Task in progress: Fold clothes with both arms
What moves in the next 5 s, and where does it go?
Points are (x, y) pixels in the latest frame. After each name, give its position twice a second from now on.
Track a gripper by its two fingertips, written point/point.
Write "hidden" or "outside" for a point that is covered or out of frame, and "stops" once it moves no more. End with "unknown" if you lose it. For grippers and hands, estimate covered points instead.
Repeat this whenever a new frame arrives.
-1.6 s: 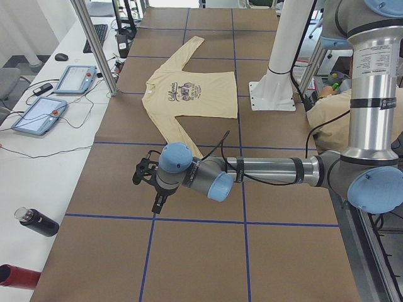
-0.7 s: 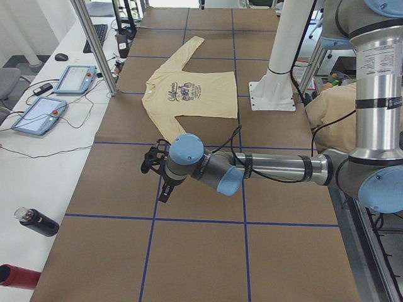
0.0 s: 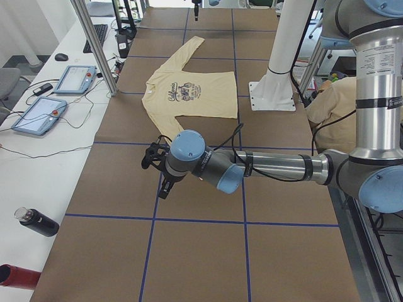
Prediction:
robot's right gripper: (198, 21)/(198, 17) (194, 34)/(196, 30) (193, 37)/(195, 33) (194, 38)/(195, 34) (195, 38)/(196, 34) (195, 38)/(196, 35) (195, 38)/(196, 35) (196, 37)/(196, 37) (195, 37)/(195, 37) (191, 33)/(191, 33) (178, 37)/(178, 37)

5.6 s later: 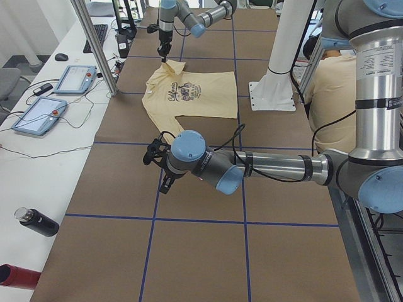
robot's left gripper: (165, 187)/(175, 167) (165, 187)/(175, 167) (165, 189)/(175, 168) (166, 187)/(176, 167) (176, 175)/(184, 155) (185, 175)/(189, 156) (195, 178)/(198, 161) (197, 179)/(199, 167) (198, 181)/(200, 171) stops
robot's right gripper: (164, 63)/(164, 63) (161, 73)/(161, 73) (163, 82)/(163, 82) (157, 88)/(157, 88) (152, 89)/(157, 85) (155, 77)/(162, 73) (158, 54)/(165, 52) (162, 45)/(168, 43) stops

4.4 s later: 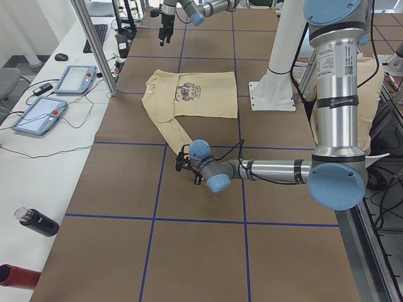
yellow long-sleeved shirt: (186, 102) (186, 102) (186, 102) (186, 102) (186, 102) (186, 101) (186, 99) (188, 96) stops
robot's left gripper: (199, 181)/(201, 171) (200, 181)/(202, 172) (201, 182)/(203, 173) (202, 180)/(203, 174) (204, 174)/(204, 173) (198, 143)/(198, 143) (177, 99)/(177, 99) (172, 67)/(172, 67) (170, 54)/(170, 54) (173, 56)/(173, 56) (177, 57)/(177, 57)
robot's right gripper: (162, 47)/(168, 44) (163, 47)/(168, 44) (163, 47)/(168, 44) (163, 47)/(168, 44) (163, 46)/(168, 44) (161, 41)/(167, 38) (162, 32)/(167, 29) (165, 28)/(170, 25) stops

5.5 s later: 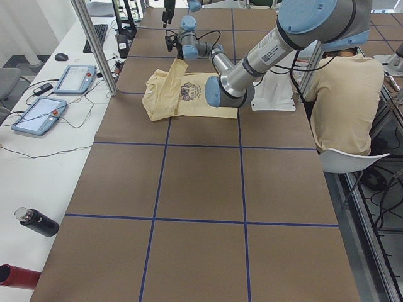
robot's left gripper: (179, 58)/(179, 57) (180, 57)/(178, 53) (182, 60)/(180, 53) (184, 74)/(184, 67) (190, 88)/(191, 80) (193, 90)/(194, 81) stops
robot's right gripper: (166, 28)/(170, 25) (166, 28)/(170, 25) (175, 36)/(181, 33) (197, 49)/(203, 45) (217, 61)/(223, 58) (225, 66)/(233, 64) (228, 71)/(234, 70) stops

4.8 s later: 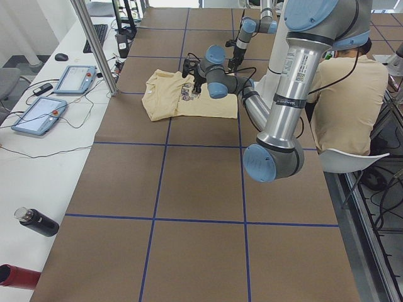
robot's left gripper: (193, 92)/(195, 82) (192, 93)/(194, 83) (193, 94)/(194, 84) (213, 110)/(211, 100) (232, 115)/(229, 107) (236, 118)/(233, 111) (236, 119)/(234, 113) (237, 120)/(234, 114) stops

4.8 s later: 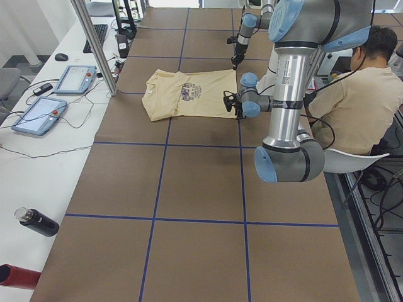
yellow long-sleeved shirt: (189, 94) (190, 94) (191, 93) (193, 92) (198, 91) (192, 93) (187, 93) (182, 93) stops
robot's left gripper: (238, 119)/(236, 115) (237, 117)/(237, 117) (237, 113)/(237, 113) (243, 106)/(243, 106) (251, 98)/(251, 98) (230, 94)/(230, 94) (196, 98)/(196, 98) (177, 99)/(177, 99) (167, 104)/(167, 104) (161, 110)/(161, 109) (159, 114)/(159, 112)
robot's right gripper: (235, 70)/(235, 70) (235, 70)/(235, 70) (235, 69)/(235, 69) (240, 66)/(240, 66) (244, 62)/(244, 62) (225, 58)/(225, 58) (202, 51)/(202, 51) (186, 51)/(186, 51) (175, 60)/(176, 60) (171, 65)/(171, 65) (169, 68)/(171, 66)

